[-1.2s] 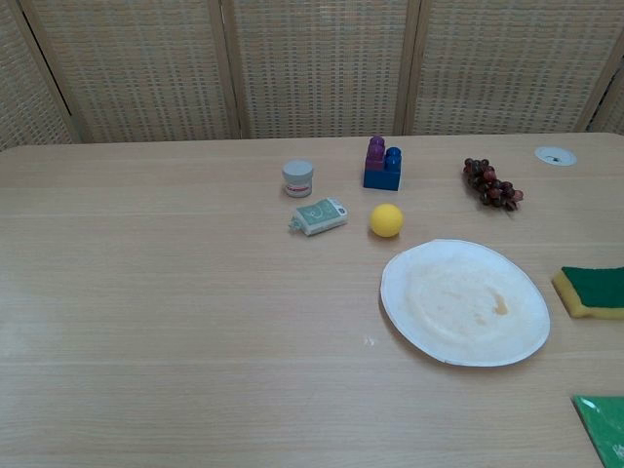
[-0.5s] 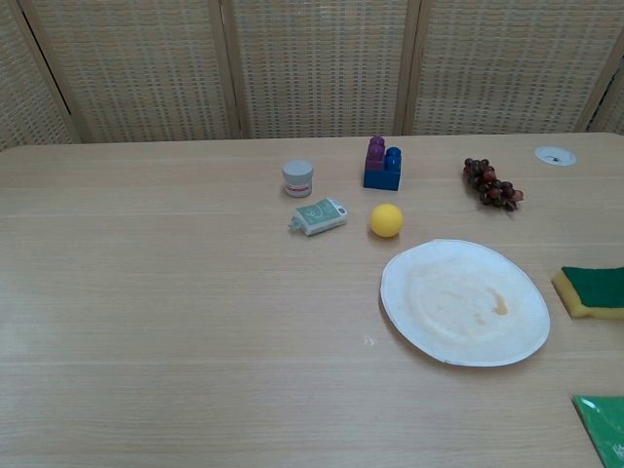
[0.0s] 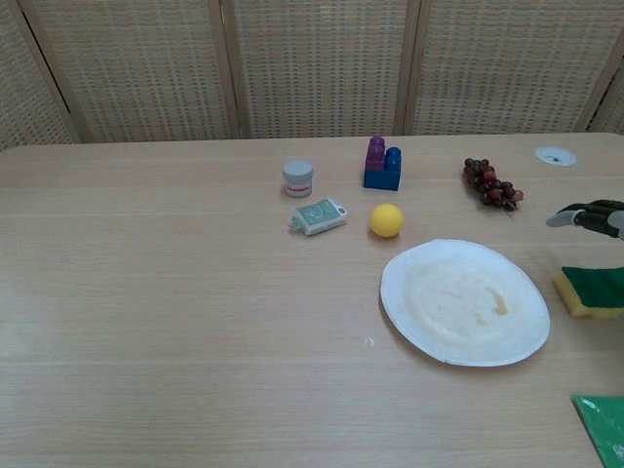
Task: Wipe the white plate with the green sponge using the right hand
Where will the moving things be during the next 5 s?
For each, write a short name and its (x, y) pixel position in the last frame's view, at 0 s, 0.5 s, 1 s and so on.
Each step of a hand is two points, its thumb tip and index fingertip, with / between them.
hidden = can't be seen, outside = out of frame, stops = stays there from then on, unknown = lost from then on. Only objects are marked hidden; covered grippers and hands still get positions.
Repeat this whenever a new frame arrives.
green and yellow sponge: (599, 292) (599, 292) (597, 285) (561, 265) (496, 271) (480, 286) (482, 298) (481, 288) (492, 296) (498, 305) (485, 305)
white paper plate: (465, 303) (465, 303) (465, 303) (465, 303) (465, 303) (465, 303) (475, 303) (477, 302) (480, 304) stops
five-fingered robot hand: (618, 318)/(548, 223) (599, 316)/(545, 246) (587, 306)/(550, 256) (542, 282)/(516, 237) (478, 283)/(454, 239) (462, 291)/(445, 253) (461, 305)/(446, 268) (460, 293)/(445, 257) (469, 303)/(454, 269) (473, 313)/(459, 280) (459, 312)/(445, 280)

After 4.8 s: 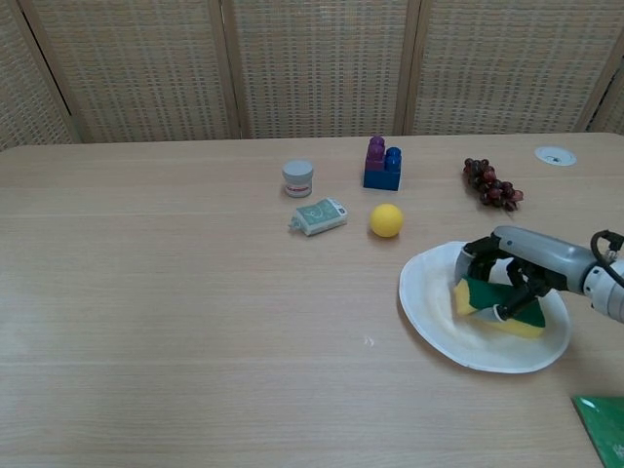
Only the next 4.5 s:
green and yellow sponge: (498, 306) (470, 303) (458, 292) (468, 314) (462, 292) (480, 293) (491, 274) (505, 221) (518, 247) (524, 258)
white paper plate: (486, 307) (472, 307) (465, 307) (464, 308) (456, 308) (459, 309) (461, 310) (455, 309) stops
five-fingered robot hand: (472, 314)/(458, 283) (444, 309)/(429, 277) (433, 286)/(421, 263) (442, 308)/(430, 293) (437, 282)/(427, 268) (455, 285)/(444, 272) (465, 268)/(454, 256) (491, 217)/(475, 187) (532, 243)/(501, 161) outside

